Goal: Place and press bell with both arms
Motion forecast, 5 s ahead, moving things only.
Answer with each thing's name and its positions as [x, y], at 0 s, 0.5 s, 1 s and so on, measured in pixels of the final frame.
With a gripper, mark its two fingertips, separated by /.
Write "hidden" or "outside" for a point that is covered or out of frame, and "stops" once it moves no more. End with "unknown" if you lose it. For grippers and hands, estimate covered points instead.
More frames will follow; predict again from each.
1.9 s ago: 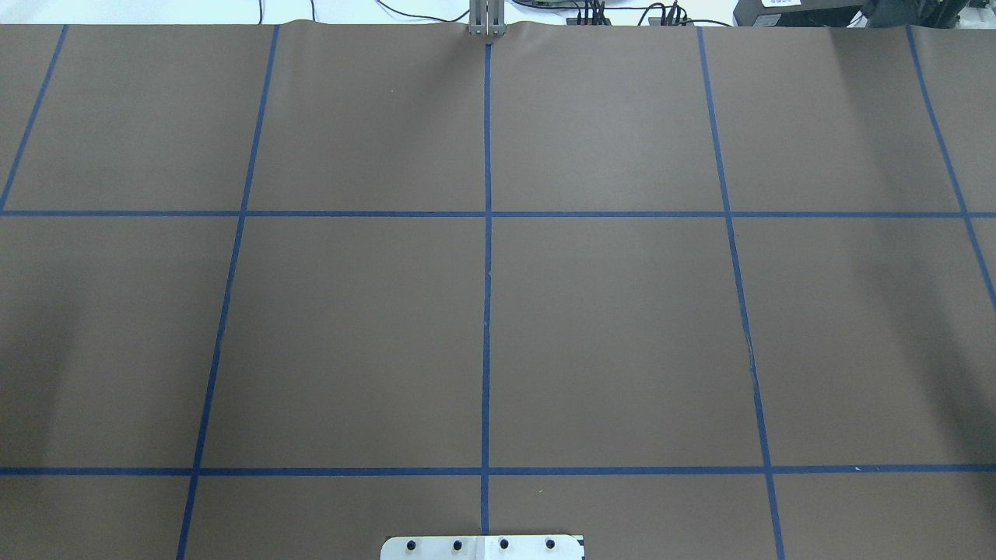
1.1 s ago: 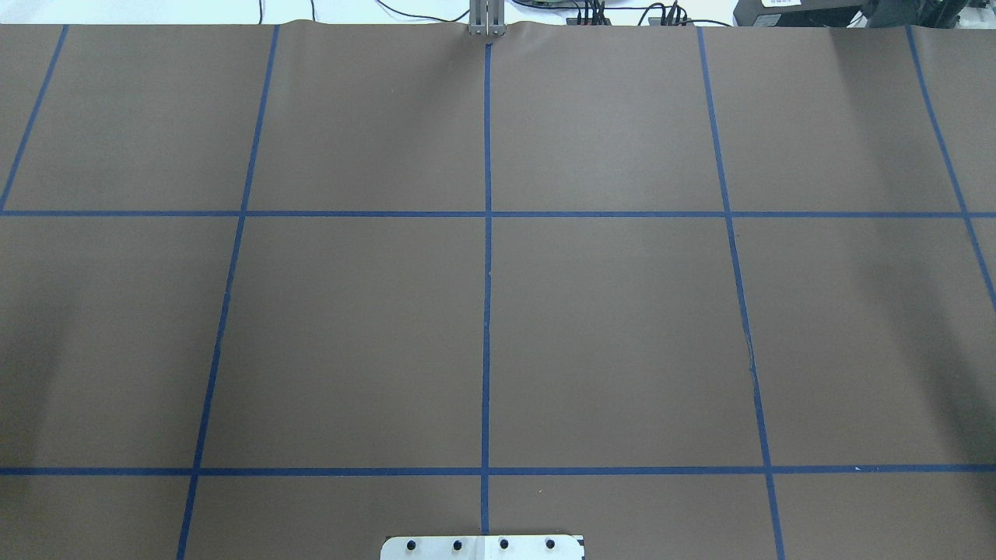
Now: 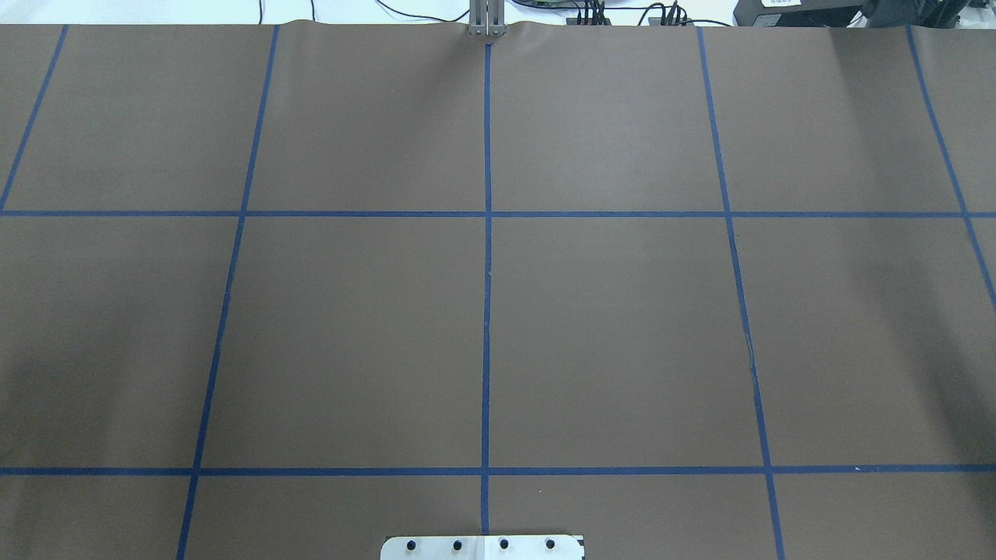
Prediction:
light blue bell: hidden hidden hidden [160, 222] [205, 216] hidden hidden hidden [479, 252] stops
robot's left gripper: outside outside [33, 326]/[70, 332] [164, 242]/[206, 243] [364, 239]/[407, 236] [474, 271]/[514, 267] [473, 277]/[513, 276] [464, 264]/[512, 264] [429, 219]/[489, 221] [267, 196]/[329, 206] [54, 184]/[115, 208]
robot's right gripper: outside outside outside outside outside outside outside outside outside [899, 157]/[954, 148] [767, 149]/[824, 145]

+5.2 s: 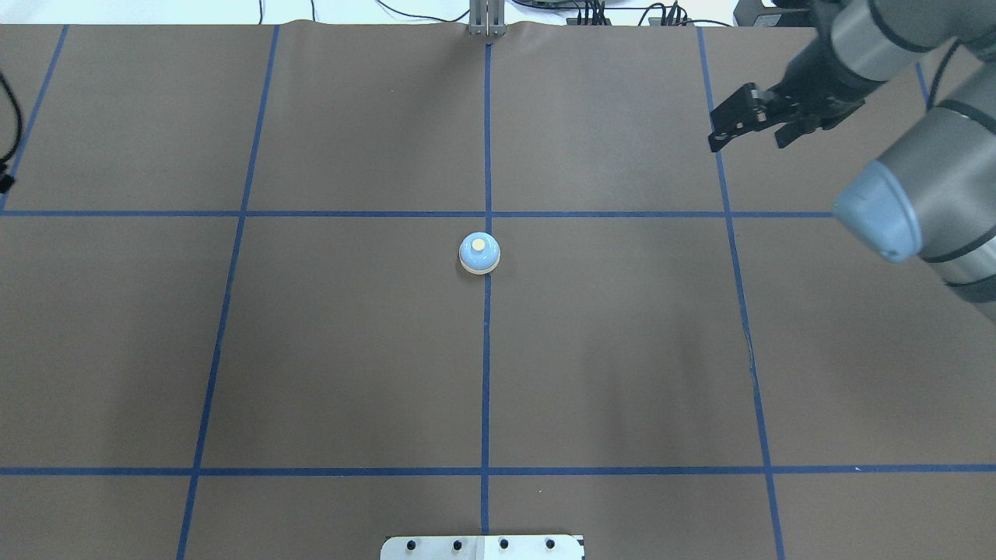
robot's left gripper: outside/[31, 209] outside outside outside outside outside outside outside outside outside outside
robot's right gripper: [716, 147]/[777, 143] [584, 180]/[650, 175] [499, 215]/[562, 208] [469, 231]/[498, 228] [481, 246]/[481, 246] [480, 246]/[480, 246] [480, 247]/[480, 247] [482, 250]/[482, 250] [476, 236]/[477, 236] [488, 187]/[533, 184] [606, 134]/[665, 130]

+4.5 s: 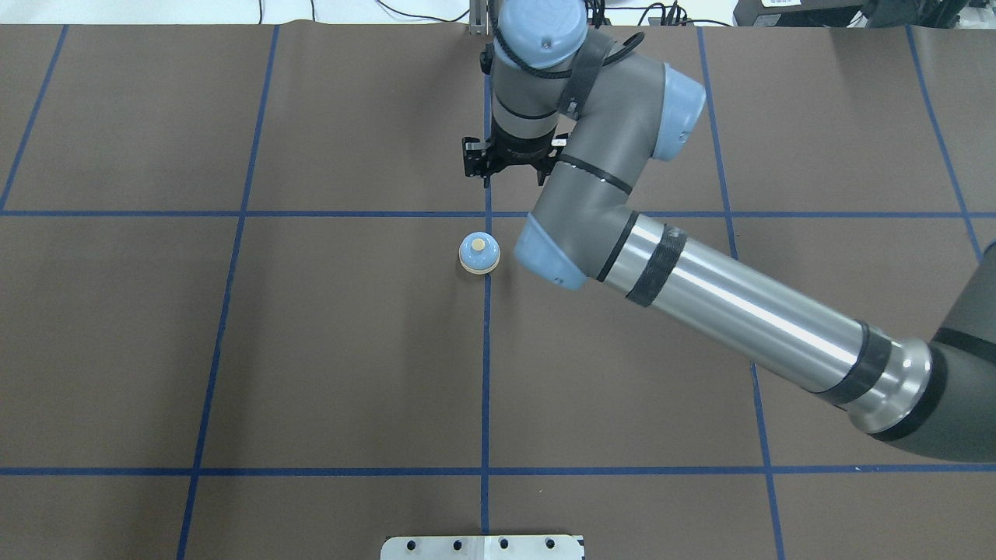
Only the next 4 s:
robot's right gripper: [491, 185]/[537, 182] [612, 132]/[671, 128] [804, 86]/[860, 75] [994, 117]/outside outside outside outside outside outside

